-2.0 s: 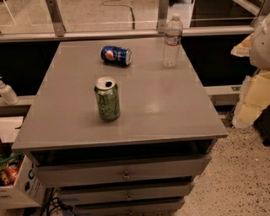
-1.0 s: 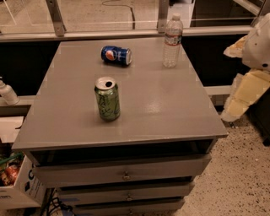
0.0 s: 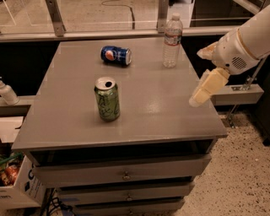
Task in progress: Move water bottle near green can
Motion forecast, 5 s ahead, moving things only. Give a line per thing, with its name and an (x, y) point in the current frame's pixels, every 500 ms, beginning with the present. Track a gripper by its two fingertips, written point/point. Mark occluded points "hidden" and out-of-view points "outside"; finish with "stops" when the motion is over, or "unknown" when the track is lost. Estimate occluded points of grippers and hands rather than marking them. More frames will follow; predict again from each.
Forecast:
robot gripper: (193, 103)/(199, 53) (188, 101)/(195, 53) (183, 99)/(191, 53) (179, 92)/(189, 48) (176, 78)/(192, 35) (172, 71)/(191, 31) (167, 65)/(189, 31) (164, 58)/(187, 27) (161, 54)/(183, 24) (159, 49)/(177, 24) (158, 44)/(166, 29)

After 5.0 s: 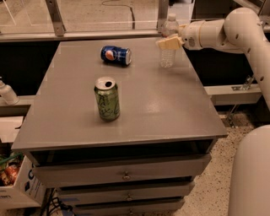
clear plastic water bottle: (170, 41) (171, 38) (172, 40) (170, 50) (166, 66) (159, 76) (153, 83) (147, 85) (140, 90) (132, 94) (129, 96)
robot gripper: (158, 44)/(166, 29) (160, 40)/(168, 27) (161, 42)/(168, 28) (159, 52)/(167, 35) (155, 68)/(165, 49) (148, 81)/(158, 58) (141, 89)/(151, 63) (135, 92)/(144, 66) (127, 97)/(136, 71) (120, 101)/(128, 76) (117, 104)/(125, 78)

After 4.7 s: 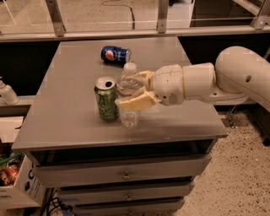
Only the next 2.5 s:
robot gripper: (117, 103)/(125, 78) (117, 104)/(125, 79) (117, 104)/(125, 79) (117, 106)/(126, 78) (123, 115)/(132, 72) (128, 123)/(139, 67)

